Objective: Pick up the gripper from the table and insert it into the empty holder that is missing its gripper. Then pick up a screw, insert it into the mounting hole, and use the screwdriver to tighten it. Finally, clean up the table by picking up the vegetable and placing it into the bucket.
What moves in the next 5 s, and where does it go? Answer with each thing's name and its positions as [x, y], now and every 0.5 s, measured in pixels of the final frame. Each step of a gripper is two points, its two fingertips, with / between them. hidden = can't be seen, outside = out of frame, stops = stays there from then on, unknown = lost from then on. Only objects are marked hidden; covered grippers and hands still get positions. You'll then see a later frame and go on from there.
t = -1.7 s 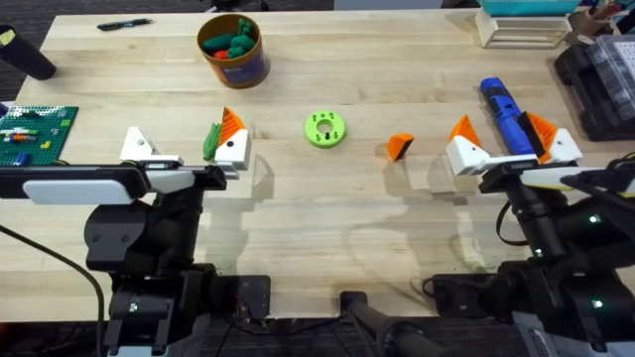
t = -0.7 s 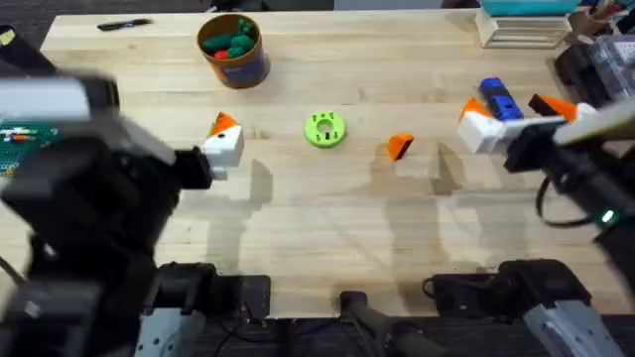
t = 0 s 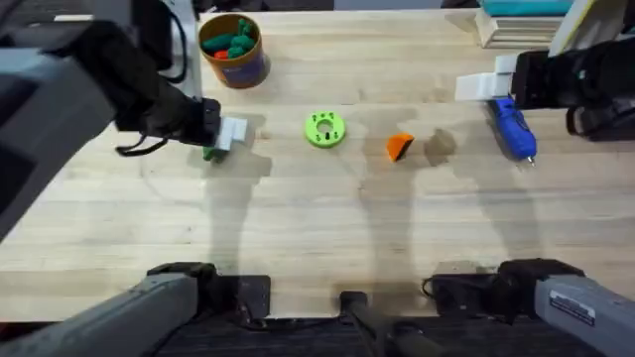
toy corn cob with green husk: [213, 142] [203, 136] [193, 130] [187, 127] stops
left gripper: [218, 123]/[227, 144] [222, 115]/[231, 132] [226, 106]/[234, 120] [236, 84]/[251, 95] [249, 65]/[287, 78] [237, 132]/[310, 165] [242, 132]/[315, 171] stops
right gripper: [462, 98]/[493, 86] [462, 99]/[493, 87] [462, 99]/[493, 87] [462, 99]/[493, 87] [462, 99]/[493, 87] [462, 99]/[493, 87] [462, 97]/[493, 86] [453, 100]/[484, 87] [408, 123]/[439, 104] [381, 156]/[404, 134] [381, 160]/[402, 140]

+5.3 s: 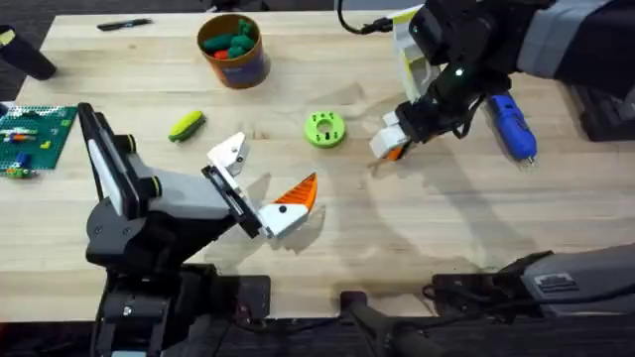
orange gripper finger piece: [399, 146] [394, 146] [379, 136] [339, 107] [321, 134] [305, 157] [295, 166] [290, 164] [287, 165] [285, 166] [280, 170]
left gripper: [243, 133]/[316, 173] [243, 133]/[316, 173] [243, 133]/[316, 173] [245, 134]/[318, 176] [257, 141]/[324, 191] [264, 145]/[328, 201] stops
right gripper: [384, 158]/[403, 141] [393, 150]/[400, 145] [379, 135]/[389, 140] [342, 103]/[358, 117] [330, 129]/[344, 141] [318, 151]/[329, 163] [308, 159]/[318, 173] [304, 157]/[313, 171] [301, 156]/[310, 170] [299, 157]/[307, 171] [295, 160]/[303, 174]

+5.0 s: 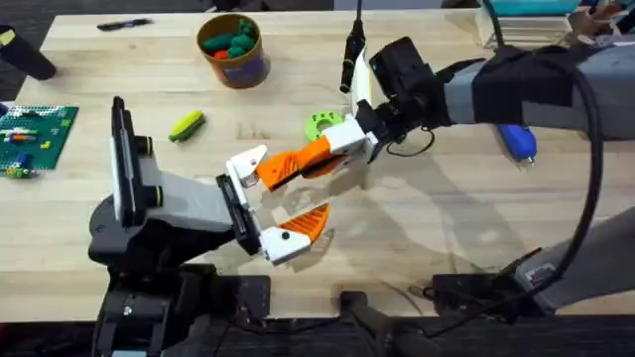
orange gripper finger piece: [280, 170] [280, 169] [280, 167] [274, 166] [269, 165] [266, 163] [262, 161] [259, 160] [260, 160] stops
left gripper: [265, 146]/[328, 203] [265, 146]/[328, 203] [265, 146]/[328, 203] [263, 145]/[327, 201] [262, 144]/[325, 198] [260, 143]/[324, 194] [257, 142]/[322, 190] [255, 141]/[320, 185] [256, 141]/[322, 188] [257, 142]/[323, 190] [260, 142]/[325, 194]
right gripper: [295, 160]/[303, 174] [295, 159]/[303, 174] [293, 157]/[301, 171] [286, 157]/[295, 170] [280, 157]/[289, 170] [274, 155]/[284, 168] [269, 153]/[279, 166] [264, 152]/[274, 164] [262, 152]/[276, 167] [259, 153]/[278, 170] [260, 154]/[281, 174]

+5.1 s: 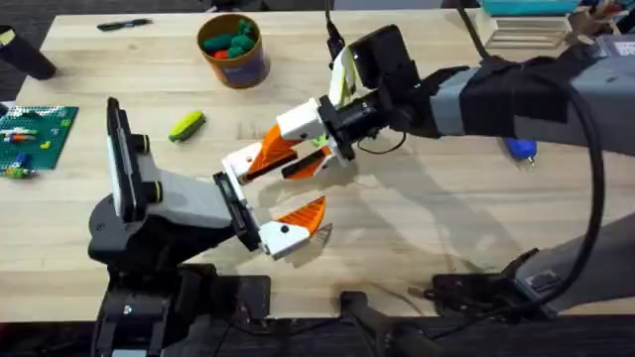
left gripper: [261, 143]/[325, 195] [303, 159]/[329, 205] stops
right gripper: [261, 154]/[283, 175] [281, 126]/[303, 161] [312, 101]/[328, 128] [327, 123]/[359, 121] [323, 134]/[353, 122] [317, 143]/[341, 125] [320, 146]/[340, 126] [321, 148]/[339, 127] [321, 148]/[338, 128] [323, 144]/[336, 131] [327, 138]/[333, 133]

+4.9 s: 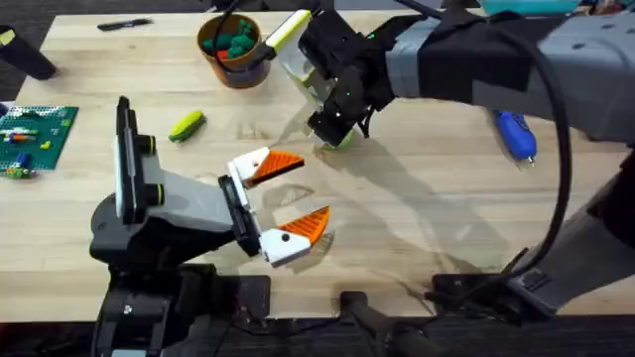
small black screw: hidden [327, 135] [320, 111] [295, 90] [269, 113] [261, 125] [255, 136] [253, 140] [252, 147] [252, 152] [253, 154]
right gripper: [327, 139]/[333, 134] [324, 133]/[330, 129] [317, 109]/[323, 106] [292, 88]/[298, 84] [266, 111]/[272, 107] [258, 123]/[264, 119] [252, 134]/[258, 130] [251, 137]/[256, 133] [249, 144]/[255, 140] [249, 149]/[255, 145] [250, 151]/[256, 147]

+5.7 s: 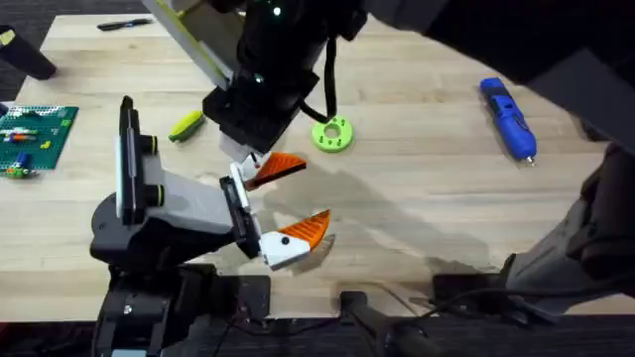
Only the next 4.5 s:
orange gripper finger piece: [275, 169] [275, 169] [275, 169] [275, 169] [275, 169] [275, 169] [275, 169] [277, 172] [283, 181] [289, 189]
small black screw: [254, 158] [255, 161] [256, 163] [256, 163] [256, 165] [256, 165] [257, 165] [258, 168] [262, 178] [266, 187]
left gripper: [307, 164]/[330, 209] [307, 164]/[330, 209] [307, 164]/[330, 209] [307, 164]/[330, 209] [307, 164]/[330, 209] [307, 164]/[330, 209] [307, 164]/[330, 209] [308, 167]/[328, 206] [313, 176]/[323, 197] [317, 184]/[319, 187]
right gripper: [251, 155]/[257, 151] [252, 158]/[258, 154] [252, 160]/[258, 156] [252, 162]/[259, 157] [252, 162]/[259, 151] [251, 152]/[256, 130] [250, 142]/[254, 108] [282, 129]/[290, 91] [364, 113]/[386, 81] [446, 97]/[482, 71]

